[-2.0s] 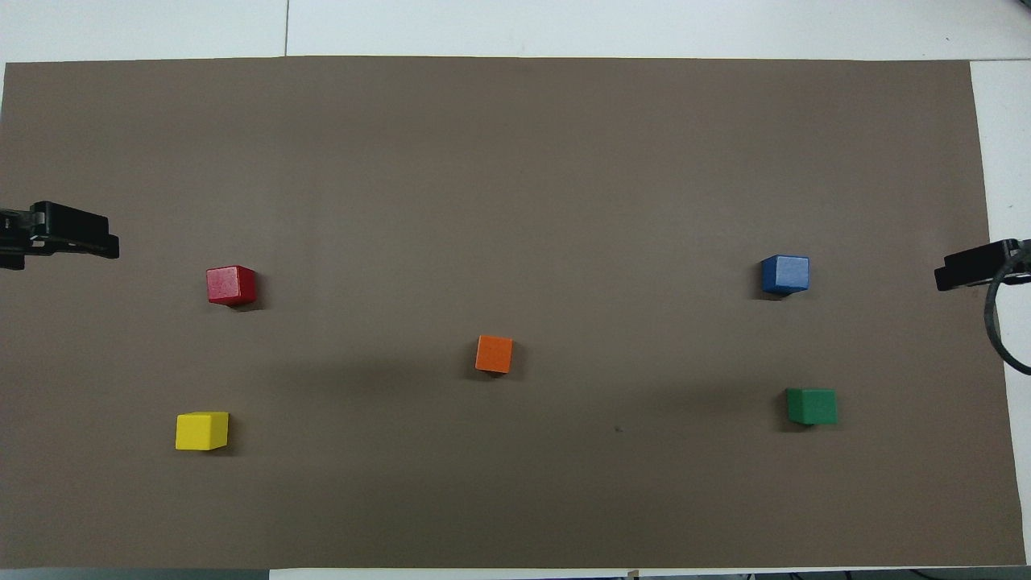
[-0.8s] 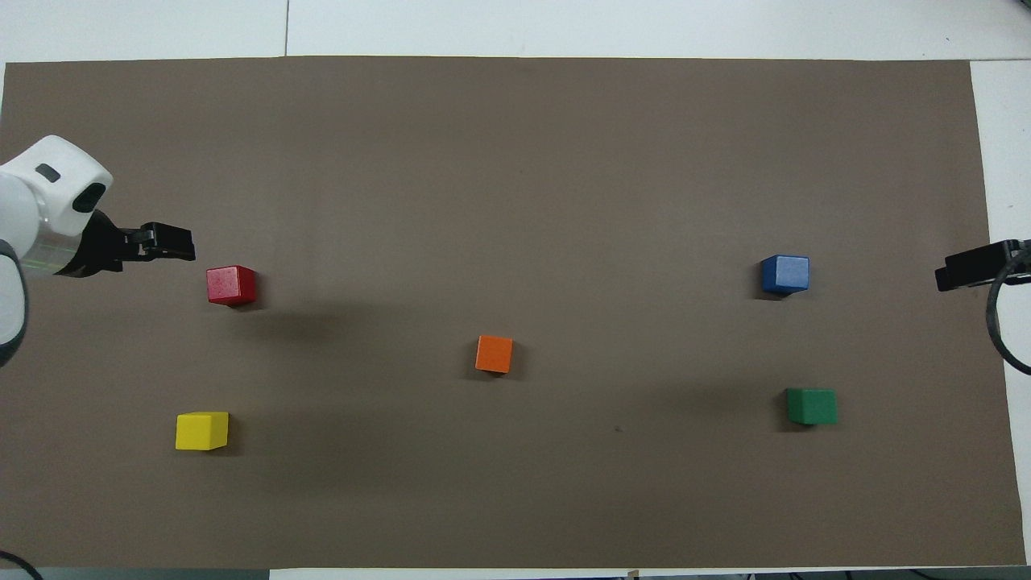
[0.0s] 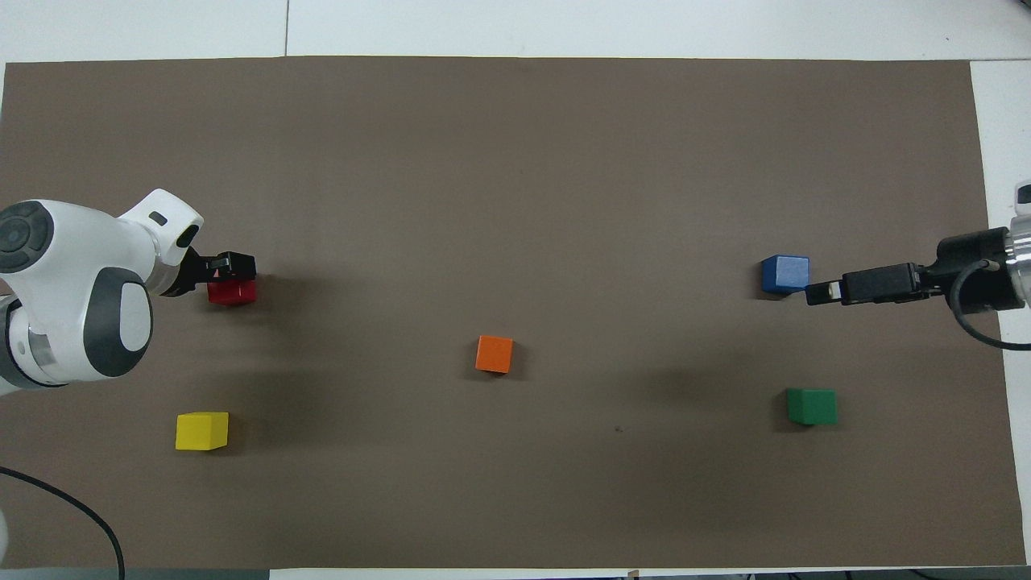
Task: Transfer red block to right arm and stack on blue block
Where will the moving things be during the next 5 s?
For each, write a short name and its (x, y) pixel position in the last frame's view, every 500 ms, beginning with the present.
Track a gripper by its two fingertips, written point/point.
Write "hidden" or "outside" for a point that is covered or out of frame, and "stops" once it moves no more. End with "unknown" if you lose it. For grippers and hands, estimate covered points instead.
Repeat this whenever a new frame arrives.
red block: (232, 285) (209, 265) (237, 242) (391, 267) (486, 297) (522, 309) (522, 327) (523, 328) (519, 320) (509, 308) (503, 289)
robot's left gripper: (248, 271)/(193, 281) (232, 256)/(199, 267) (258, 216)/(227, 251) (427, 247)/(413, 296) (510, 269)/(509, 320) (518, 285)/(520, 334) (528, 303)/(530, 352) (522, 302)/(526, 350) (501, 279)/(509, 345) (376, 203)/(386, 285) (249, 181)/(230, 249)
robot's right gripper: (838, 296)/(807, 295) (737, 279)/(738, 268) (634, 292)/(657, 283) (583, 302)/(636, 292) (538, 334)/(601, 325) (511, 323)/(579, 315) (497, 320)/(558, 314) (496, 322)/(537, 319) (493, 317)/(531, 315) (489, 308)/(526, 306) (474, 278)/(490, 277)

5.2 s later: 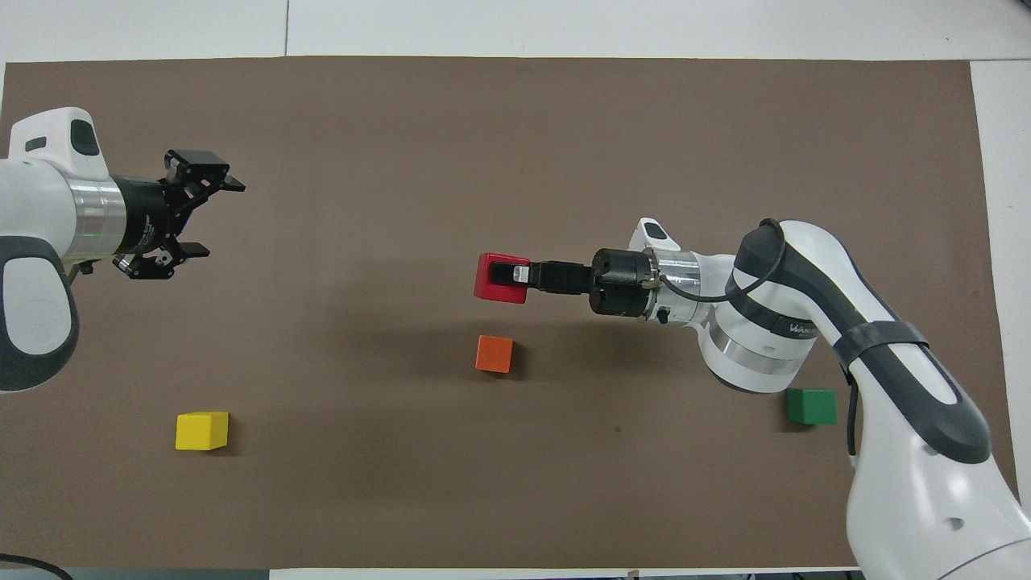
red block: (503, 277) (553, 276) (651, 279) (744, 285) (796, 282) (801, 276) stops
robot's left gripper: (235, 184)/(204, 244) (177, 202)/(111, 242) (113, 223)/(31, 256) (104, 261)/(12, 281) (75, 259)/outside (80, 257)/outside (85, 254)/outside (108, 243)/(16, 249) (115, 243)/(23, 248) (130, 243)/(38, 246) (126, 242)/(34, 245)
robot's right gripper: (487, 270)/(492, 270) (547, 269)/(533, 271) (655, 270)/(628, 274) (749, 279)/(713, 281) (811, 278)/(773, 279) (819, 275)/(781, 272) (813, 268)/(777, 265) (818, 268)/(781, 264) (835, 267)/(776, 261) (890, 217)/(817, 222) (962, 251)/(876, 259)

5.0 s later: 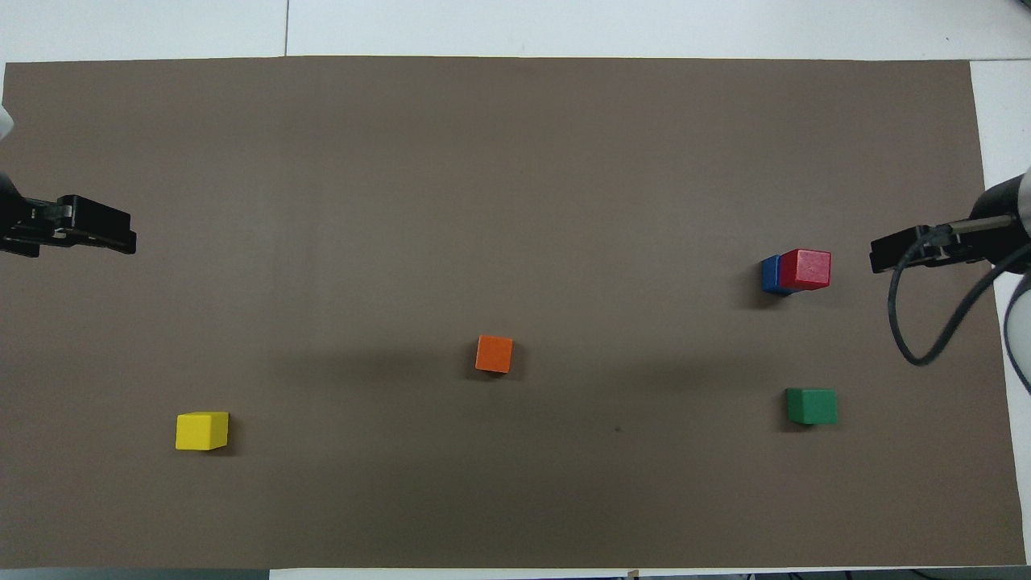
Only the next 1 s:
robot's right gripper: (965, 253)/(878, 261) (1021, 271)/(934, 277) (1027, 257)/(938, 262)

